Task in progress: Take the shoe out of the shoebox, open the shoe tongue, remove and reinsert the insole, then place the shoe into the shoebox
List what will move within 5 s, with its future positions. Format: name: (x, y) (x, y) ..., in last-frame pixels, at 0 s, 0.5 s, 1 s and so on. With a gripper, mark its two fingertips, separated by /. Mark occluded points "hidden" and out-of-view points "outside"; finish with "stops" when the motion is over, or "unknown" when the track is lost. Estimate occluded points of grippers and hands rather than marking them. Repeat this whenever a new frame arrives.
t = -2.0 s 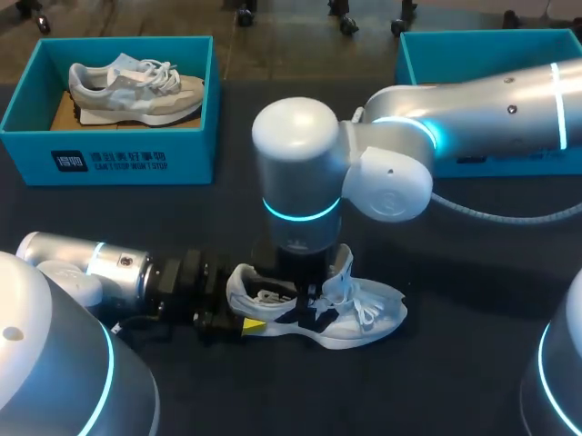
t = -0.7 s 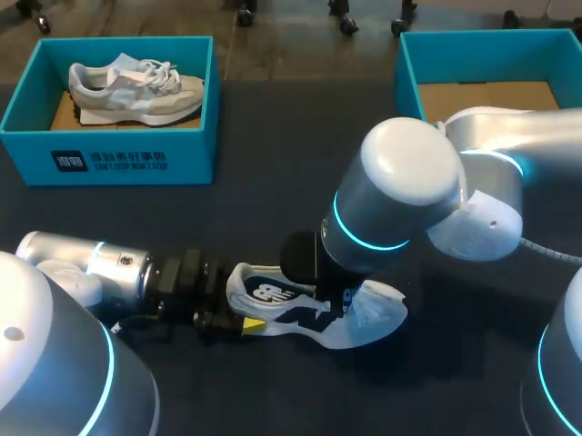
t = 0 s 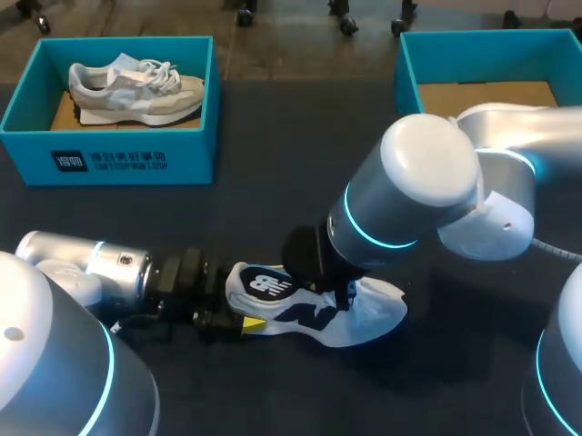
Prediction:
black insole: (316, 301) (316, 301) (316, 301) (316, 301) (316, 301) (316, 300) (314, 297) (303, 294) (293, 291) stops
robot's right gripper: (316, 286)/(316, 285) (314, 289)/(312, 278) (315, 293)/(313, 275) (308, 298)/(306, 282) (307, 298)/(307, 296) (309, 291)/(309, 290) (313, 283)/(312, 282) (300, 280)/(300, 279) (283, 281)/(277, 272) (289, 274)/(281, 254) (293, 284)/(278, 242)

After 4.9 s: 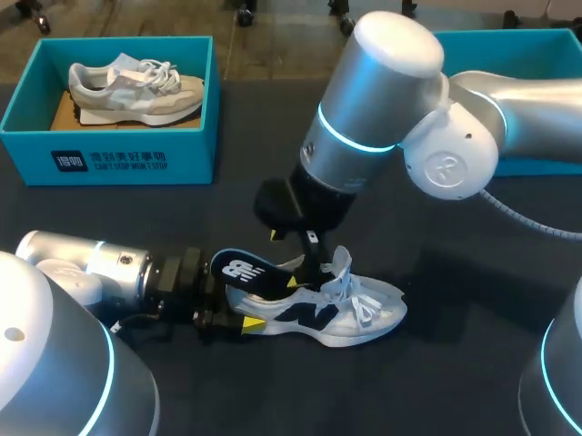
black insole: (292, 289) (292, 289) (292, 289) (292, 289) (292, 289) (291, 287) (287, 282) (284, 278) (277, 266) (264, 242) (271, 215)
robot's right gripper: (292, 283)/(279, 244) (284, 281)/(275, 240) (282, 275)/(278, 247) (277, 287)/(276, 263) (276, 283)/(275, 268) (271, 286)/(270, 273) (267, 284)/(267, 280) (255, 267)/(255, 265) (254, 261)/(253, 260) (241, 224)/(241, 223) (248, 197)/(247, 196)

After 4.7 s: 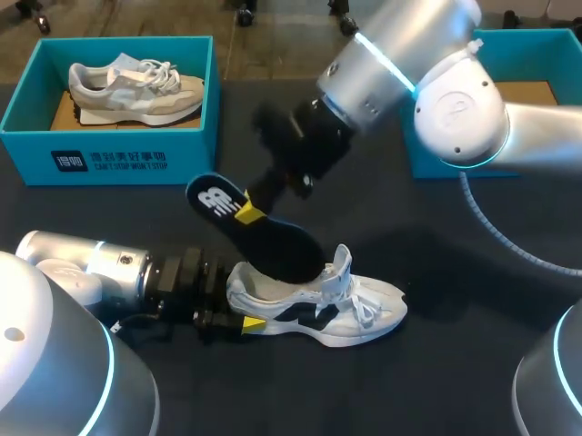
black insole: (259, 233) (279, 203) (299, 173) (314, 166) (340, 148) (359, 161) (384, 154) (380, 168) (380, 180) (392, 185) (393, 185)
robot's right gripper: (240, 221)/(240, 220) (272, 192)/(272, 191) (281, 166)/(280, 165) (309, 150)/(309, 150) (341, 123)/(340, 122) (362, 136)/(362, 136) (382, 127)/(382, 126) (380, 134)/(380, 133) (382, 154)/(382, 153) (392, 156)/(392, 156) (393, 157)/(393, 157)

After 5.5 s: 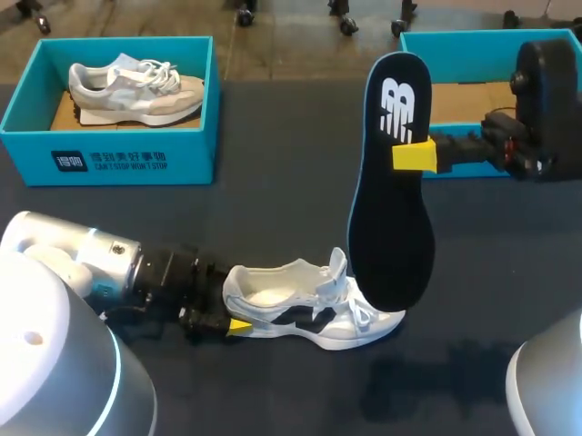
robot's left gripper: (258, 287)/(251, 327) (240, 290)/(230, 330) (232, 290)/(222, 329) (224, 287)/(220, 328) (223, 280)/(225, 320) (228, 278)/(229, 320) (234, 274)/(234, 317) (249, 239)/(247, 283) (280, 239)/(281, 280) (294, 263)/(297, 293) (299, 284)/(299, 286)

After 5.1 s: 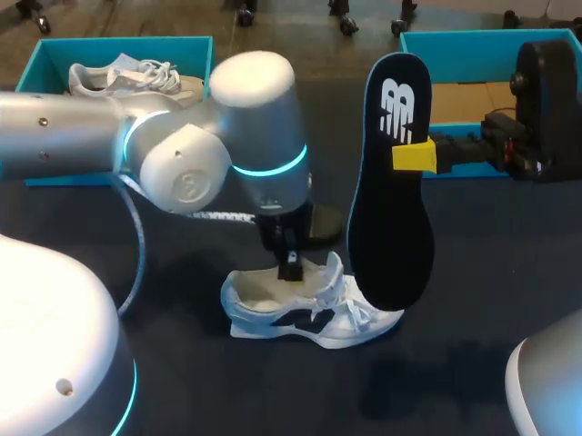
white sneaker with black logo: (311, 304) (300, 293) (301, 294) (283, 295) (277, 297) (270, 299) (269, 312) (269, 328) (277, 335) stops
robot's left gripper: (299, 283)/(298, 285) (292, 265)/(291, 267) (291, 266)/(290, 268) (284, 265)/(281, 267) (274, 257)/(272, 258) (278, 275)/(275, 275) (282, 289)/(280, 289) (287, 310)/(284, 310) (299, 316)/(296, 315) (332, 304)/(292, 303) (326, 266)/(272, 272)

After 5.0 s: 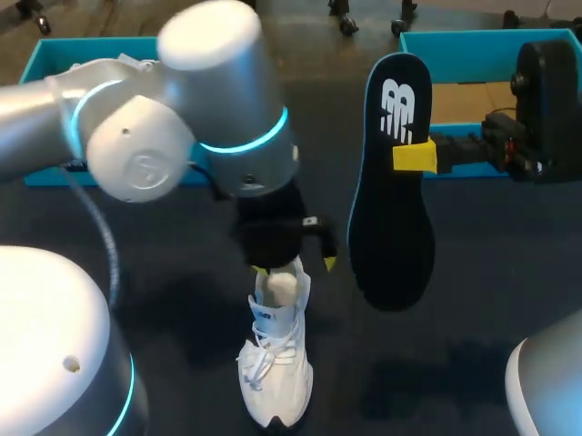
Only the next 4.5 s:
black insole: (393, 185) (393, 185) (393, 185) (393, 185) (393, 184) (391, 173) (372, 155) (357, 152) (339, 155) (321, 159)
robot's left gripper: (326, 266)/(272, 272) (307, 238)/(257, 246) (289, 220)/(250, 238) (295, 187)/(274, 215) (284, 184)/(272, 211) (267, 172)/(268, 204) (260, 175)/(263, 207) (260, 175)/(262, 207) (256, 161)/(262, 192) (256, 152)/(263, 184)
robot's right gripper: (393, 159)/(393, 159) (393, 159)/(393, 159) (393, 159)/(393, 159) (393, 159)/(393, 159) (393, 159)/(393, 159) (392, 139)/(391, 139) (373, 120)/(373, 120) (353, 111)/(353, 112) (337, 105)/(337, 106) (315, 120)/(315, 121)

